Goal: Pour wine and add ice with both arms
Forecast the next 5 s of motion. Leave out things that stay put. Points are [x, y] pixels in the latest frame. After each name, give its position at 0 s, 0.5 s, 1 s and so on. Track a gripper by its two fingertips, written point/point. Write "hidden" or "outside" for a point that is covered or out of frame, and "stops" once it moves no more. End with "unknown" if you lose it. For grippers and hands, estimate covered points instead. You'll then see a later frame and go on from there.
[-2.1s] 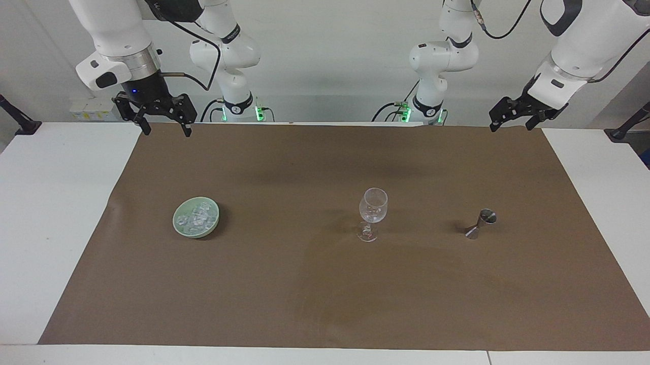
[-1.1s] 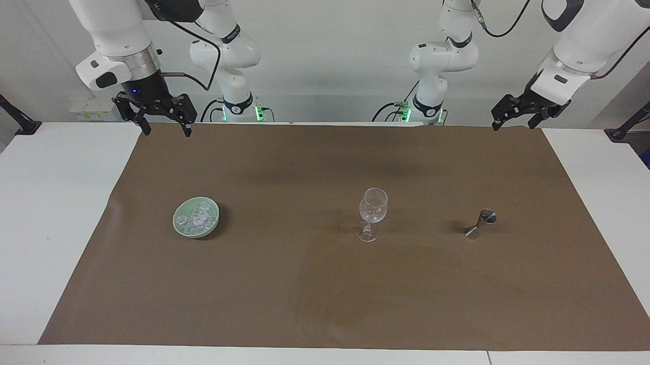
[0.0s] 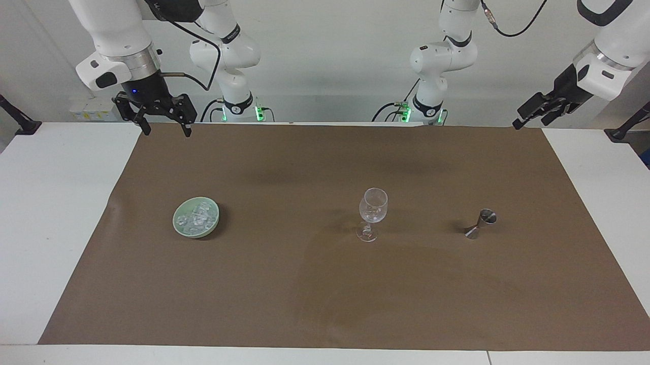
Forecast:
robot's left gripper: [517, 127]/[544, 123] [518, 127]/[544, 122] [525, 126]/[545, 121] [535, 144]/[543, 135] [526, 179]/[525, 165] [516, 198]/[511, 182] [511, 202]/[504, 184] [512, 204]/[502, 184] [512, 221]/[498, 200] [516, 234]/[498, 211] [504, 240]/[487, 216]

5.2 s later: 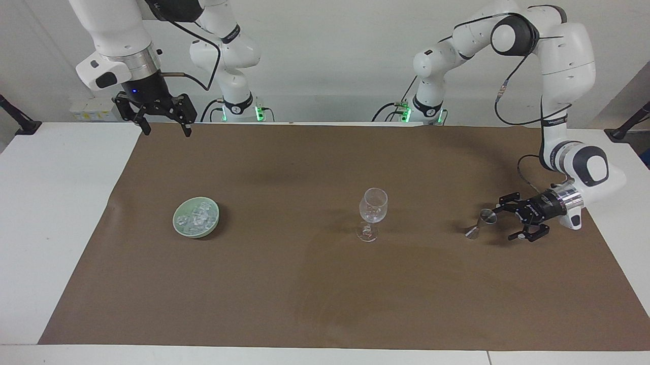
robot's left gripper: [501, 240]/[485, 217] [495, 241]/[479, 217] [487, 241]/[473, 217] [485, 240]/[471, 218] [484, 240]/[471, 219] [483, 239]/[471, 220] [482, 239]/[470, 220] [482, 240]/[470, 220] [481, 237]/[470, 218] [478, 234]/[470, 220] [476, 230]/[472, 224]

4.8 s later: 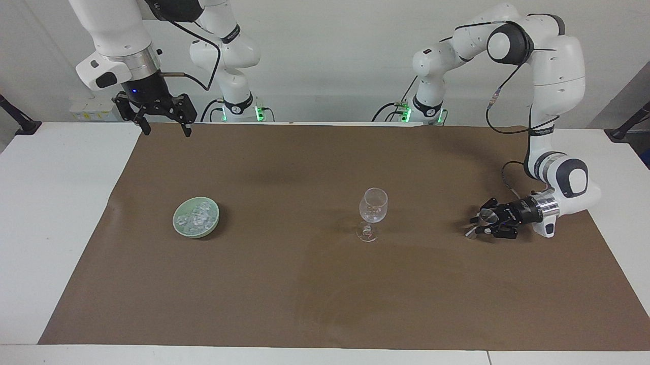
metal jigger: [480, 223] [479, 222] [479, 222] [482, 222] [483, 221] [478, 220] [467, 221] [457, 219] [444, 216] [428, 217] [417, 220]
robot's left gripper: [477, 232]/[471, 222] [476, 230]/[473, 224] [476, 230]/[473, 224] [480, 230]/[476, 224] [480, 228]/[476, 223] [475, 228]/[472, 222] [465, 230]/[462, 224] [454, 228]/[451, 221] [442, 226]/[439, 220] [427, 227]/[423, 221] [417, 230]/[413, 224]

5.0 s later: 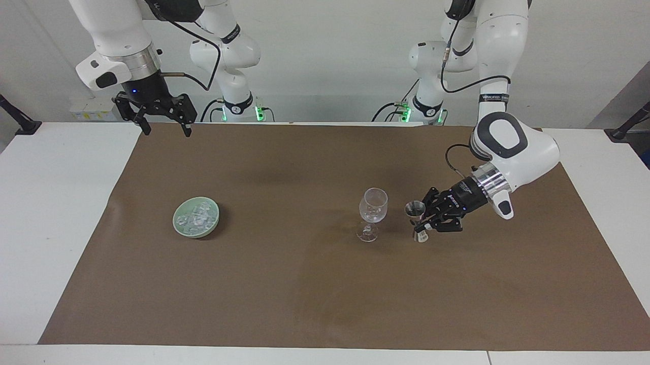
metal jigger: [417, 220] [417, 217] [413, 213] [411, 209] [407, 206] [403, 205] [401, 204] stops
robot's left gripper: [417, 230]/[414, 224] [418, 227]/[414, 222] [418, 227]/[414, 221] [411, 219]/[407, 214] [406, 215]/[402, 211] [404, 215]/[400, 210] [403, 214]/[399, 210] [403, 210]/[399, 207] stops

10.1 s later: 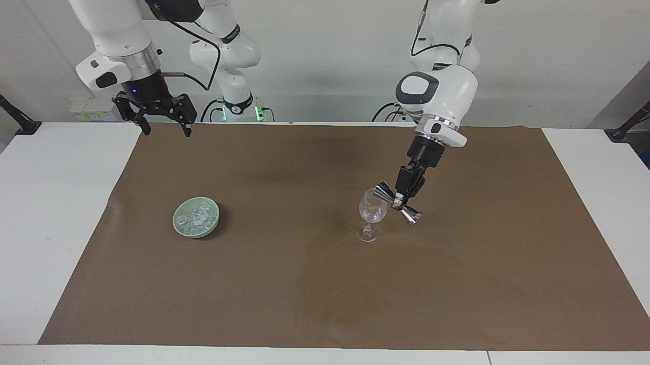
metal jigger: [397, 203] [397, 203] [395, 203] [412, 206] [468, 200] [485, 190] [492, 182] [491, 194] [488, 207] [486, 210] [483, 213]
robot's left gripper: [396, 209]/[399, 210] [396, 209]/[399, 210] [395, 208]/[398, 210] [413, 213]/[413, 213] [468, 208]/[465, 207] [493, 193]/[488, 190] [493, 194]/[489, 189] [494, 211]/[490, 205] [483, 215]/[480, 209] [482, 218]/[479, 212] [479, 221]/[477, 215]

